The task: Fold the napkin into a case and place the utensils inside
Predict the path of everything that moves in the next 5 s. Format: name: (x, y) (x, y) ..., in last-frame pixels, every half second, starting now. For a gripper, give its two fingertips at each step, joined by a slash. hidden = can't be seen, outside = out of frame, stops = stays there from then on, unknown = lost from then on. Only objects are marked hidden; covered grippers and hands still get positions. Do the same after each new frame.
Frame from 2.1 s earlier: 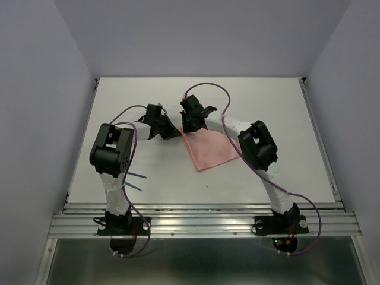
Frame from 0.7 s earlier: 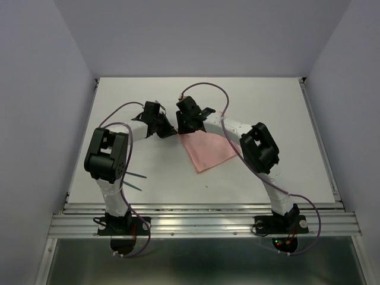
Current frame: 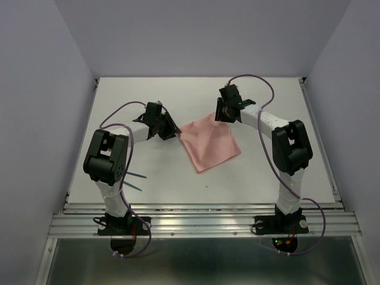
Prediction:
pink napkin: (210, 141) (210, 141) (208, 140) (205, 141) (202, 144) (201, 144) (201, 144) (202, 144) (204, 144) (207, 147) (208, 148)
robot's left gripper: (175, 135)/(180, 131) (179, 133)/(179, 133) (181, 129)/(181, 129) (179, 125)/(181, 124) (173, 124)/(178, 122) (179, 131)/(184, 129) (176, 145)/(182, 144) (178, 145)/(183, 144) (178, 146)/(183, 145) (179, 142)/(184, 141) (186, 129)/(190, 128)
robot's right gripper: (217, 118)/(224, 119) (220, 117)/(228, 118) (222, 117)/(227, 118) (223, 129)/(225, 130) (229, 123)/(235, 125) (228, 132)/(232, 133) (224, 154)/(232, 157) (221, 154)/(222, 154) (224, 150)/(224, 150) (229, 160)/(232, 160) (231, 133)/(239, 136)

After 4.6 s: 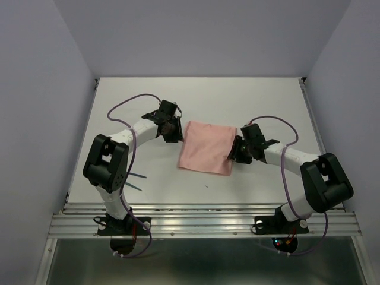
robot's left gripper: (179, 141)/(184, 140) (187, 130)/(192, 129) (189, 130)/(194, 129) (200, 125)/(205, 124) (214, 129)/(214, 129) (218, 126)/(218, 126) (225, 126)/(225, 126) (227, 128)/(227, 128) (227, 128)/(227, 128) (225, 128)/(225, 128) (220, 122)/(220, 122)
robot's right gripper: (229, 157)/(236, 159) (232, 132)/(239, 135) (233, 132)/(235, 132) (233, 131)/(233, 131) (232, 129)/(232, 129) (232, 128)/(232, 128) (232, 130)/(232, 130) (232, 129)/(232, 129) (226, 127)/(226, 127) (224, 126)/(224, 126) (223, 127)/(229, 128)

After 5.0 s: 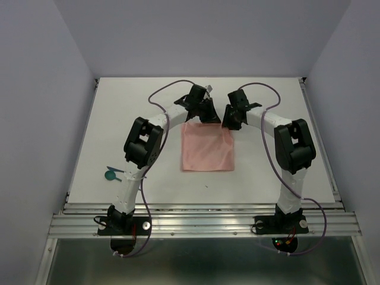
robot's left gripper: (220, 122)/(220, 122) (216, 126)/(216, 126) (217, 128)/(217, 128) (217, 131)/(217, 131) (221, 124)/(221, 124) (221, 126)/(221, 126) (221, 126)/(221, 126) (219, 125)/(219, 125) (218, 125)/(218, 125) (217, 122)/(217, 122) (215, 123)/(215, 123)
robot's right gripper: (223, 127)/(229, 128) (230, 130)/(240, 132) (231, 144)/(237, 145) (231, 142)/(231, 142) (229, 127)/(237, 129) (228, 122)/(233, 123) (229, 123)/(229, 123) stops

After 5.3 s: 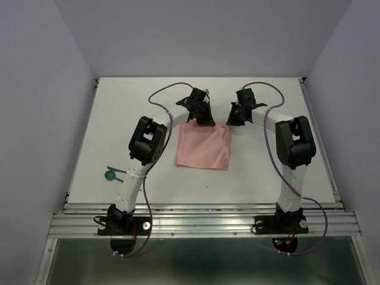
robot's left gripper: (214, 125)/(214, 125) (215, 124)/(215, 124) (212, 125)/(212, 125) (210, 125)/(210, 125) (204, 123)/(204, 123) (190, 132)/(190, 132) (191, 132)/(191, 132) (191, 132)/(191, 132) (190, 133)/(192, 132) (199, 134)/(205, 130) (204, 132)/(209, 128)
robot's right gripper: (227, 124)/(227, 124) (218, 121)/(218, 121) (210, 120)/(210, 120) (210, 121)/(210, 121) (209, 123)/(209, 123) (209, 122)/(209, 122) (207, 121)/(207, 121) stops

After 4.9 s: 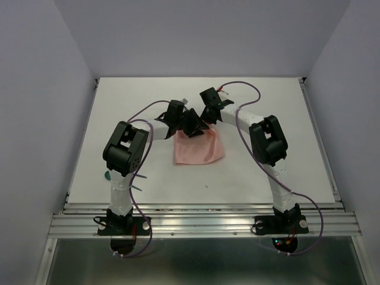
robot's left gripper: (204, 132)/(209, 128) (206, 132)/(210, 128) (205, 133)/(209, 129) (204, 133)/(210, 127) (204, 133)/(210, 127) (207, 131)/(210, 127) (208, 130)/(208, 130) (205, 133)/(210, 127) (197, 133)/(203, 129) (179, 137)/(179, 137) (178, 140)/(178, 140)

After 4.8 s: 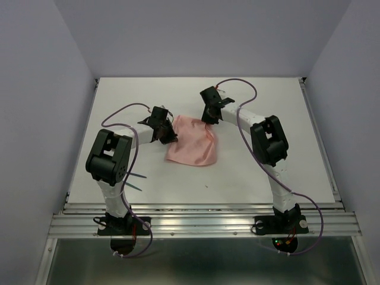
pink napkin: (192, 141) (198, 144) (203, 147) (205, 147) (205, 148) (205, 148) (203, 150) (199, 152) (197, 154) stops
robot's left gripper: (177, 140)/(177, 140) (180, 144)/(180, 144) (187, 149)/(187, 149) (189, 152)/(189, 152) (182, 152)/(182, 151) (182, 138)/(182, 138) (185, 137)/(186, 137) (195, 133)/(195, 133) (193, 132)/(193, 132) (188, 131)/(188, 131) (190, 132)/(190, 132)
robot's right gripper: (207, 122)/(207, 122) (209, 124)/(209, 124) (209, 123)/(209, 123) (207, 123)/(207, 123) (207, 123)/(207, 123) (199, 122)/(207, 124) (195, 125)/(202, 127) (192, 126)/(196, 129) (192, 130)/(192, 130) stops

